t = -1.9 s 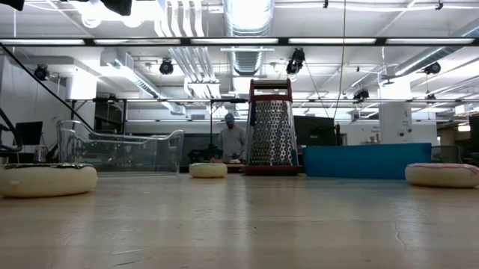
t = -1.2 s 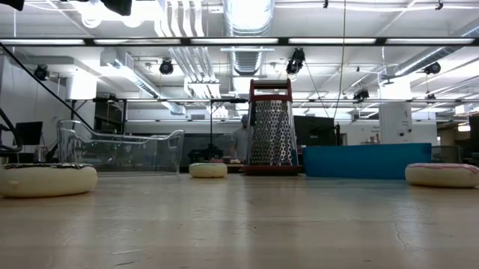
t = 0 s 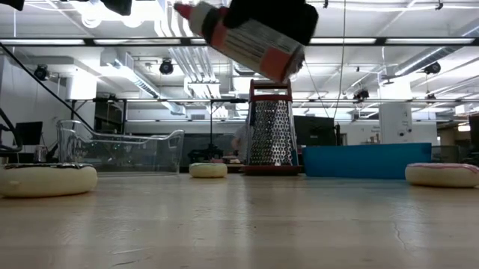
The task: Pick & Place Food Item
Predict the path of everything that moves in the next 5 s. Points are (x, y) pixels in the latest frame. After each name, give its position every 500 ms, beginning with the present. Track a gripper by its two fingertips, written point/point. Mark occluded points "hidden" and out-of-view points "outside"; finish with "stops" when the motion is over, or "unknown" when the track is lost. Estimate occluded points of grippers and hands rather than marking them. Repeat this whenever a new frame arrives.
squeeze bottle with red nozzle: (245, 40) (199, 59) hidden hidden hidden hidden hidden hidden hidden hidden hidden
robot's right gripper: (233, 26)/(239, 43) (191, 47)/(198, 58) (192, 0)/(203, 9) outside outside outside outside outside outside stops

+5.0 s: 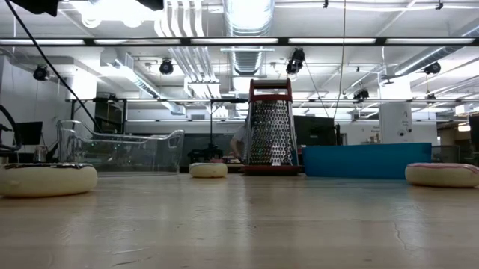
robot's right gripper: outside outside outside outside outside outside outside outside outside outside/(258, 16) (230, 40)/(245, 56)

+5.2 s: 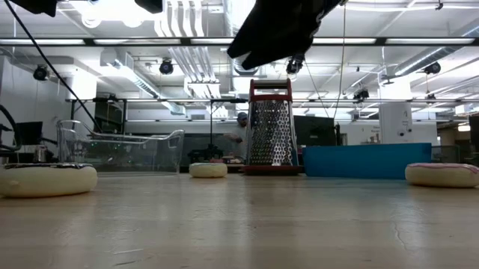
squeeze bottle with red nozzle: hidden hidden hidden (143, 15) (140, 19) (138, 21) (137, 21) (135, 25) (61, 76) (25, 56) (8, 19)
robot's left gripper: outside outside outside (167, 20)/(156, 0) (142, 47)/(129, 23) (142, 46)/(128, 23) (142, 46)/(128, 23) (138, 51)/(124, 28) (60, 98)/(47, 78) (7, 85)/outside outside
robot's right gripper: (233, 51)/(246, 64) outside/(285, 17) (318, 2)/(314, 27) (325, 8)/(320, 32) stops

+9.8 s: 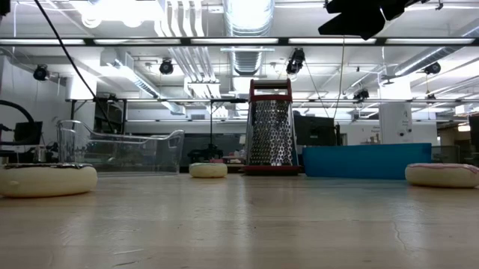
robot's left gripper: outside (119, 4)/outside (125, 53)/(127, 35) (110, 92)/(118, 75) (79, 122)/(84, 103) (64, 144)/(68, 127) (45, 170)/(48, 150) (47, 176)/(48, 156) (44, 189)/(48, 174) (47, 187)/(50, 175) (49, 184)/(51, 176)

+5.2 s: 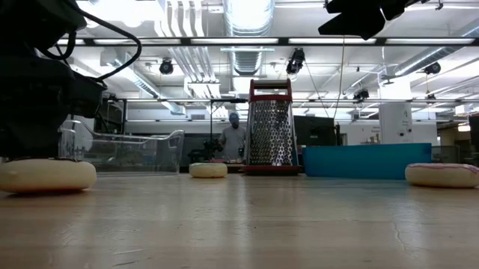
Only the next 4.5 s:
chocolate-frosted donut: (46, 176) (49, 168) (89, 132) (125, 95) (124, 92) (115, 96) (106, 101) (107, 111) (108, 117) (110, 131)
robot's left gripper: (50, 184)/(51, 176) (53, 180)/(55, 172) (84, 146)/(87, 136) (127, 96)/(132, 88) (111, 88)/(118, 83) (105, 90)/(114, 87) (95, 97)/(105, 97) (96, 106)/(106, 106) (98, 111)/(107, 112) (100, 125)/(110, 127)

